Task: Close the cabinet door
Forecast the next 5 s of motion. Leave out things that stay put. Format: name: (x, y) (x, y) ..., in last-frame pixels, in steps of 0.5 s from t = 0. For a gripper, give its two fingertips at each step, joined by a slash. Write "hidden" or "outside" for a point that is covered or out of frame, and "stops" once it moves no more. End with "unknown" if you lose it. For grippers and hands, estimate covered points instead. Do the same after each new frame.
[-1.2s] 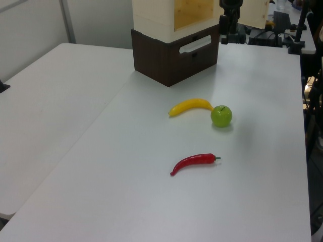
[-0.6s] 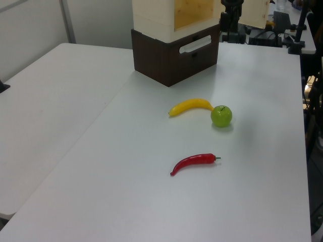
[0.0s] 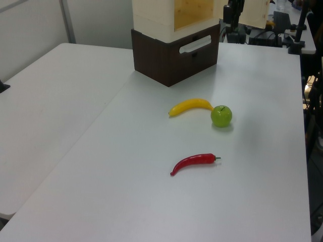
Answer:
cream cabinet door: (244, 7) (244, 7) (244, 7) (244, 7) (243, 8) (241, 9) (219, 12) (198, 9) stops
gripper: (235, 28)/(229, 34) (235, 24)/(235, 24) (246, 2)/(246, 3) outside outside outside outside outside (205, 2)/(204, 2) (205, 22)/(204, 23) (219, 37)/(219, 38)

